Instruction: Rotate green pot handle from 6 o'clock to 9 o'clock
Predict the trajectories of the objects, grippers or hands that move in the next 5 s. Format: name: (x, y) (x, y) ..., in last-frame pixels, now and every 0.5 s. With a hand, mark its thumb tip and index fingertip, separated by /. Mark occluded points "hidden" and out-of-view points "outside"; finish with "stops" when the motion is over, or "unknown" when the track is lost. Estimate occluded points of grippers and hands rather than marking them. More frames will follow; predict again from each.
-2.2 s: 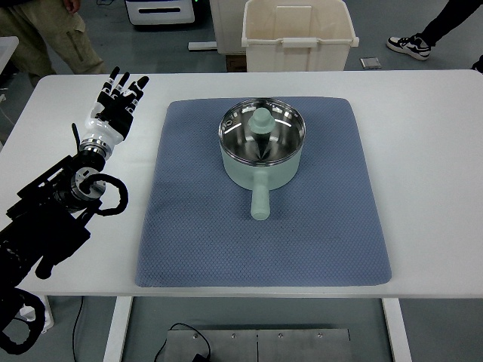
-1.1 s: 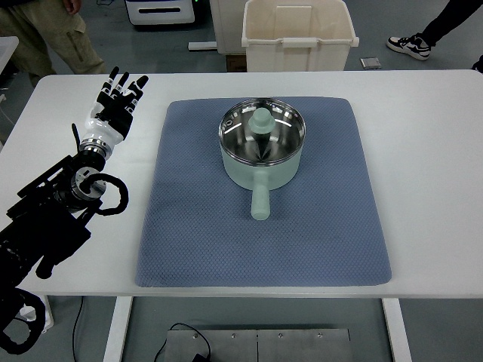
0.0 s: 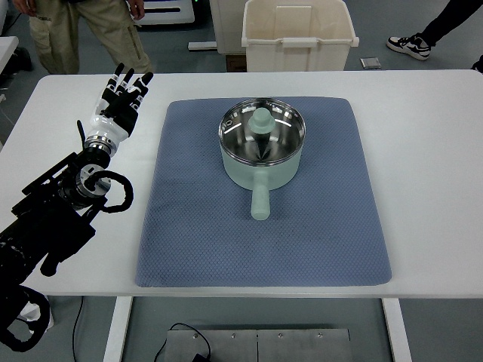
black and white robot hand: (151, 74)/(122, 64) (152, 69)/(123, 59) (160, 62)/(130, 47) (176, 56)/(148, 25) (194, 51)/(171, 7) (216, 60)/(212, 0) (235, 108)/(264, 20) (236, 170)/(294, 86) (228, 228)/(301, 172) (229, 235)/(298, 189) (225, 248)/(297, 209)

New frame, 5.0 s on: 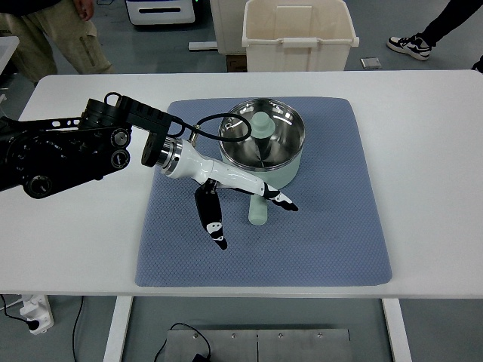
green pot with lid: (262, 149) (261, 149) (260, 149) (259, 149) (257, 149) (256, 149) (255, 148) stops
black and white robot hand: (225, 248)/(297, 210) (221, 250)/(295, 214) (210, 247)/(284, 213) (200, 244)/(273, 213) (192, 241)/(265, 211) (179, 243)/(251, 214) (173, 236)/(243, 207) (165, 232)/(235, 203) (158, 222)/(226, 191) (150, 214)/(216, 183) (150, 213)/(214, 182)

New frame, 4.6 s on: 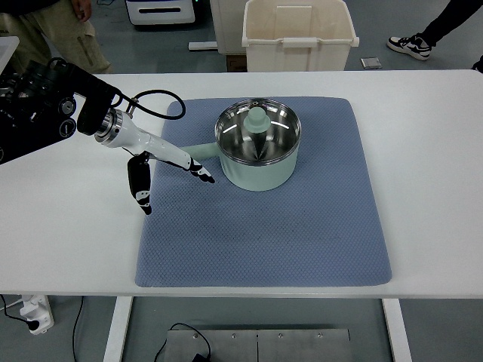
black and white robot hand: (149, 213)/(214, 182) (150, 213)/(214, 182) (151, 211)/(214, 179) (160, 209)/(224, 173) (204, 207)/(271, 160) (245, 195)/(313, 132) (239, 77)/(264, 5) (175, 48)/(169, 3) (131, 42)/(106, 20) (124, 61)/(99, 54) (129, 68)/(105, 65)

